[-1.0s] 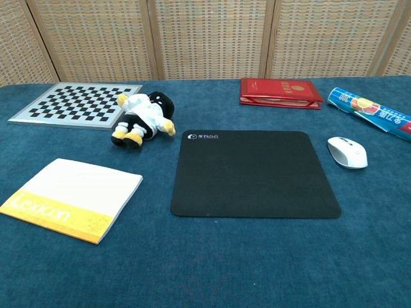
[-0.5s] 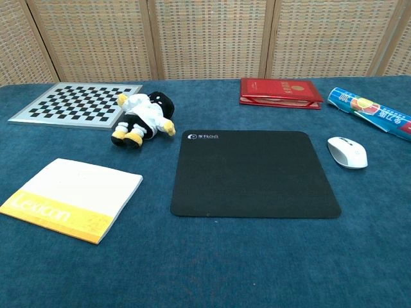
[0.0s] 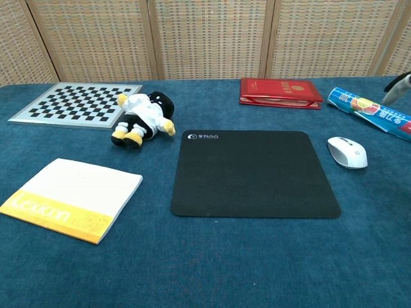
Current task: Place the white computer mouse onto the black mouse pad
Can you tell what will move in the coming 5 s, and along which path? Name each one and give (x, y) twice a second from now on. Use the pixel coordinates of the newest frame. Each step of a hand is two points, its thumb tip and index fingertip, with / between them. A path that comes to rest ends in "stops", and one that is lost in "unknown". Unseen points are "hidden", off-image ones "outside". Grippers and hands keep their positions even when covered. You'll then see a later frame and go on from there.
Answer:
white computer mouse: (347, 153) (347, 153) (347, 153) (349, 153) (355, 155) (359, 157) (376, 164) (385, 171) (385, 171) (385, 171) (381, 167)
five-fingered robot hand: (410, 103)/(383, 104) (372, 103)/(338, 116) (360, 121)/(332, 133) (357, 131)/(332, 142) (363, 132)/(339, 141) (362, 128)/(340, 139) (380, 131)/(368, 148) (399, 123)/(372, 132) (406, 176)/(365, 125) (394, 185)/(363, 144) (392, 181)/(371, 150)

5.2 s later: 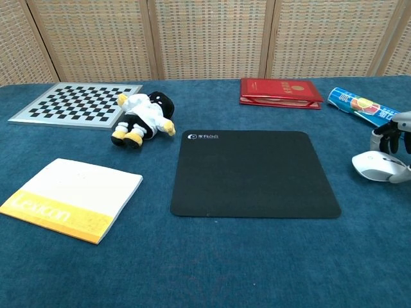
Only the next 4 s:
white computer mouse: (380, 166) (323, 154) (281, 161) (264, 163) (251, 166) (247, 164) stops
five-fingered robot hand: (391, 180)/(374, 153) (340, 165)/(311, 142) (303, 165)/(265, 153) (286, 163)/(248, 158) (271, 164)/(235, 162) (269, 144)/(219, 144) (287, 100)/(219, 83) (382, 82)/(334, 25) outside

